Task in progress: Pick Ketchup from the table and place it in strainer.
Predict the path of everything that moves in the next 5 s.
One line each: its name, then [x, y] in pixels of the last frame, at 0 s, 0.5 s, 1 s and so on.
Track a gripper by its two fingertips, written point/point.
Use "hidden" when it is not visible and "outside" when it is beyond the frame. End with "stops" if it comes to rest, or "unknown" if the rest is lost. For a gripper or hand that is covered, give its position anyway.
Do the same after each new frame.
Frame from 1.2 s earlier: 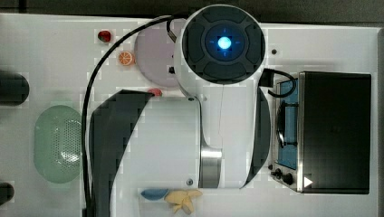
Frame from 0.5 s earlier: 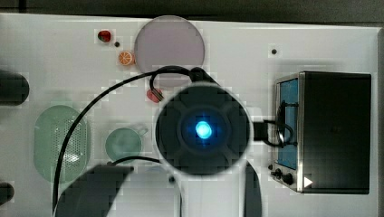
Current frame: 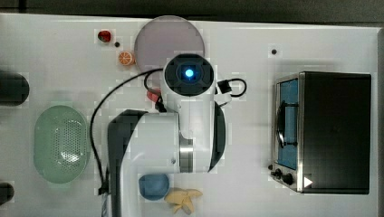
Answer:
red ketchup bottle: hidden hidden [176, 124] [179, 123] [181, 118] [167, 106] [136, 103] [87, 125] [69, 139] stops
gripper: [201, 125]/[171, 113] [204, 119]/[175, 119] [197, 116]/[171, 119] [193, 129]/[172, 131] [194, 122]/[176, 124] [186, 116]/[165, 120] [145, 113]/[121, 115] [92, 143]/[70, 143] [63, 153]/[37, 149] [71, 151]/[42, 146] [98, 145]/[68, 136]

